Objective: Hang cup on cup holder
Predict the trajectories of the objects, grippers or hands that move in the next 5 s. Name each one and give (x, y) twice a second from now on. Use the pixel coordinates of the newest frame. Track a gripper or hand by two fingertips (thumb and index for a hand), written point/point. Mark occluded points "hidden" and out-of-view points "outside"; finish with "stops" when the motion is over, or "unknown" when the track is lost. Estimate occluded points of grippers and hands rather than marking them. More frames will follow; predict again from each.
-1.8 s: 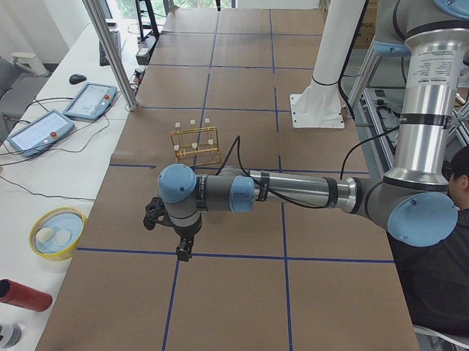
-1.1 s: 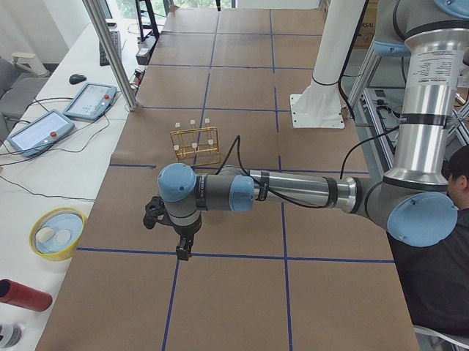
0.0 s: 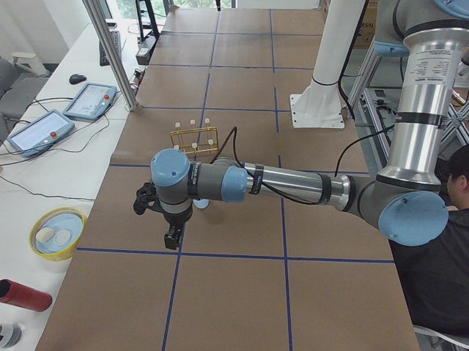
person's hand: outside outside outside outside outside (446, 173)/(446, 165) (443, 174)/(443, 168) (440, 176)/(440, 171) outside outside (451, 197)/(449, 189)
robot's left gripper: (176, 243)/(186, 218) (173, 239)/(183, 213) (172, 227)/(181, 203) (174, 196)/(181, 175) (182, 175)/(187, 157) (194, 175)/(198, 157) (204, 180)/(206, 161) (209, 190)/(209, 170) (212, 197)/(212, 178) (212, 200)/(212, 182) (211, 203)/(211, 185)

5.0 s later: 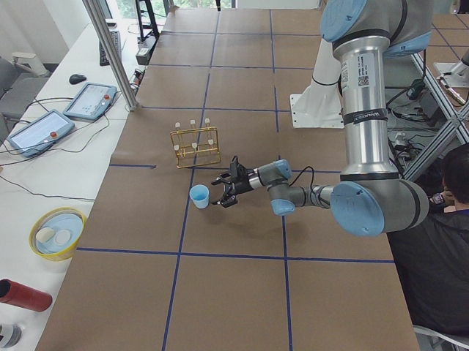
light blue cup: (199, 197) (199, 197) (199, 197) (198, 196) (197, 196) (196, 195) (198, 195) (198, 194) (198, 191) (201, 178) (204, 165)
robot's left gripper: (211, 203)/(211, 186) (210, 206)/(210, 188) (201, 206)/(201, 188) (194, 205)/(195, 188) (191, 207)/(191, 189) (192, 208)/(191, 190) (195, 208)/(194, 191) (195, 208)/(194, 192) (195, 201)/(194, 188) (197, 189)/(198, 177) (196, 170)/(200, 162)

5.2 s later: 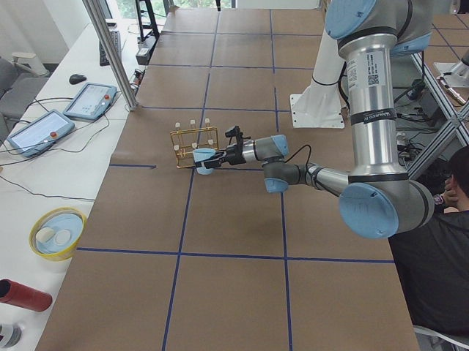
light blue cup: (204, 161) (201, 156) (201, 151) (207, 143) (216, 135) (217, 132) (217, 134) (217, 136) (215, 138) stops
person's hand: (454, 192)/(451, 181) (449, 179)/(453, 182) (443, 176)/(445, 181) (442, 175)/(442, 181) (442, 175)/(442, 181) (442, 174)/(442, 181) (442, 174)/(442, 180) (442, 175)/(442, 180) (444, 176)/(444, 181) stops
robot's left gripper: (195, 166)/(200, 160) (192, 155)/(198, 157) (191, 149)/(194, 160) (198, 136)/(199, 152) (207, 128)/(208, 145) (209, 124)/(210, 140) (209, 128)/(209, 143) (208, 130)/(209, 146) stops

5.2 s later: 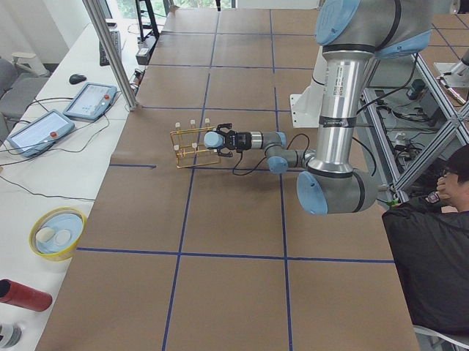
person's hand: (449, 175)/(446, 179) (449, 176)/(447, 176) (450, 177)/(447, 173) (449, 178)/(447, 172) (447, 178)/(445, 172) (445, 178)/(443, 173) (443, 182)/(442, 176) stops
robot's left gripper: (206, 134)/(206, 148) (205, 135)/(205, 149) (205, 135)/(205, 149) (205, 135)/(205, 150) (206, 133)/(207, 153) (206, 132)/(207, 152) (207, 133)/(207, 154) (210, 133)/(210, 155) (211, 136)/(211, 154) (211, 143)/(214, 149) (208, 141)/(218, 137)

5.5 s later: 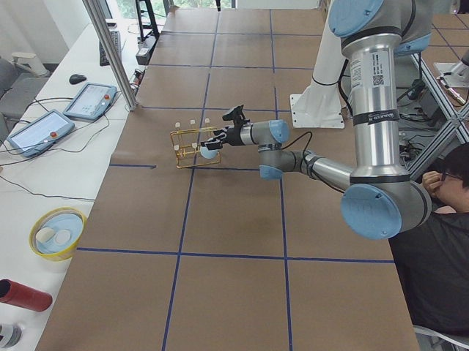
robot's left gripper: (201, 144)/(213, 134) (196, 157)/(210, 145) (198, 188)/(209, 173) (204, 212)/(210, 192) (196, 229)/(203, 208) (186, 254)/(195, 230) (187, 255)/(195, 229) (192, 255)/(199, 229) (191, 254)/(198, 228) stops

